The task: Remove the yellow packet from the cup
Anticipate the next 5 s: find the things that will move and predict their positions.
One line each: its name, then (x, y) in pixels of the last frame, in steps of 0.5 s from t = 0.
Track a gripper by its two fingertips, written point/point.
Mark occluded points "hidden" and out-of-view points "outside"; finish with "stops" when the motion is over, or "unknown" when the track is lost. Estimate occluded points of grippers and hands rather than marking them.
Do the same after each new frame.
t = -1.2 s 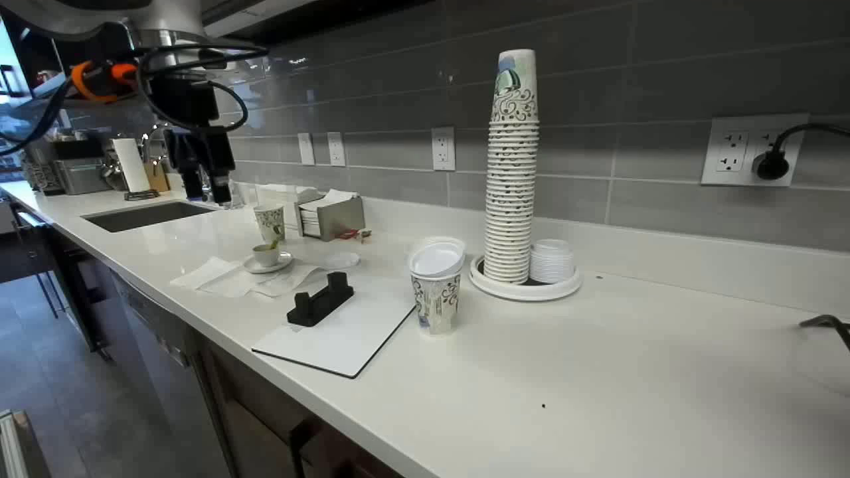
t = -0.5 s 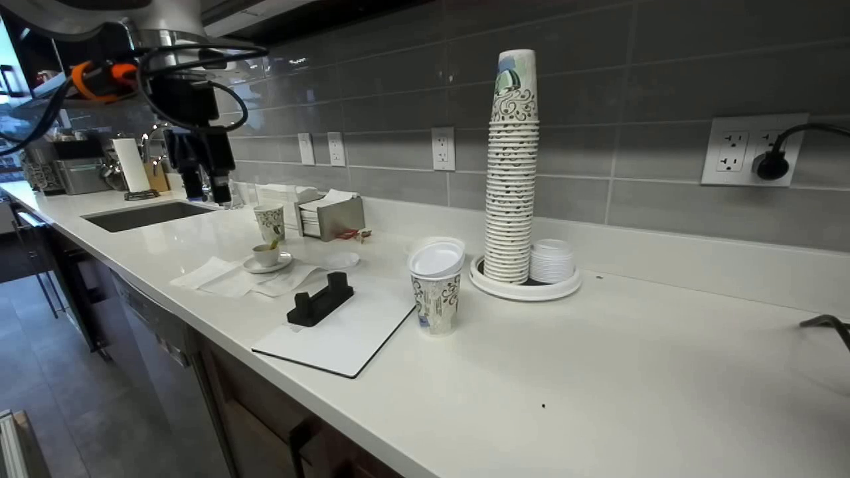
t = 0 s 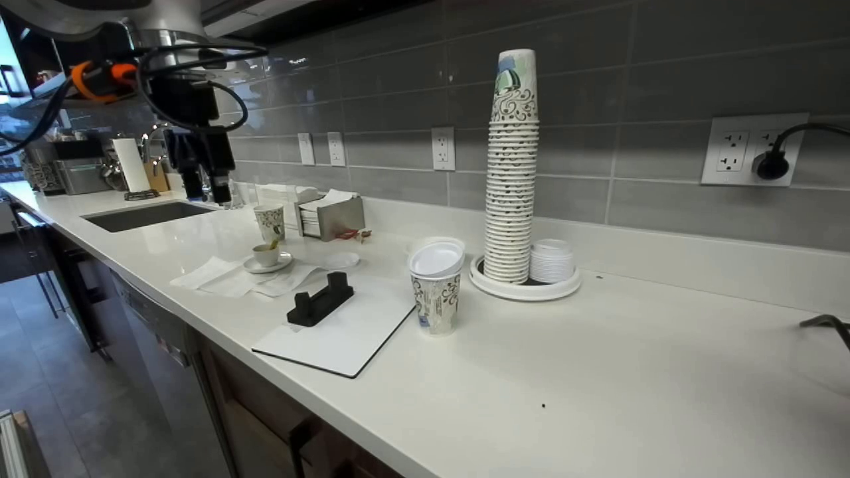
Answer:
gripper: (224, 201)/(199, 197) (224, 201)/(199, 197) (226, 185)/(205, 183) (230, 161)/(204, 159) (234, 162)/(202, 160) (233, 154)/(206, 150) (242, 183)/(224, 173) (265, 207)/(246, 195) (281, 210)/(259, 197) (282, 228)/(259, 210) (284, 252)/(265, 230)

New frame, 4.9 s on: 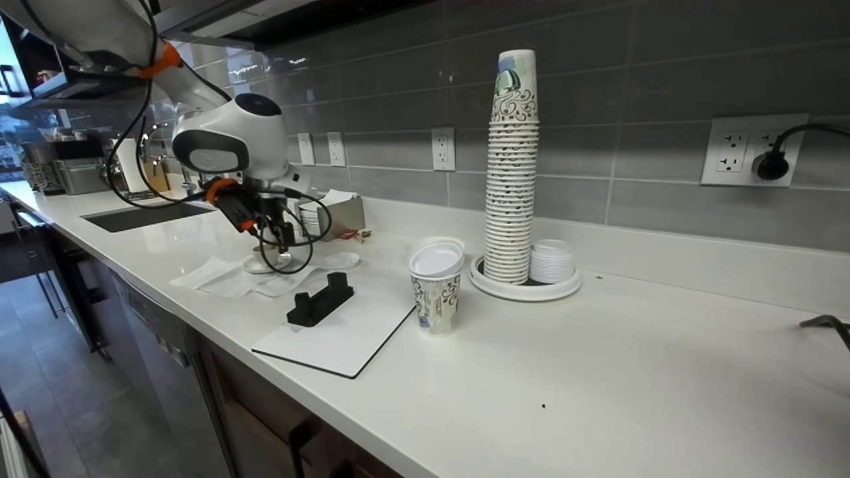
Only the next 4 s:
yellow packet: (271, 250) (271, 250) (271, 250) (271, 250) (271, 250) (270, 248) (266, 238) (259, 230) (260, 269)
gripper: (282, 251)/(263, 230) (295, 250)/(279, 230) (299, 238)/(281, 220) (296, 240)/(276, 223) (286, 248)/(269, 232) (283, 246)/(277, 241) (274, 238)/(274, 237) (266, 217)/(266, 217) (265, 240)/(264, 236)

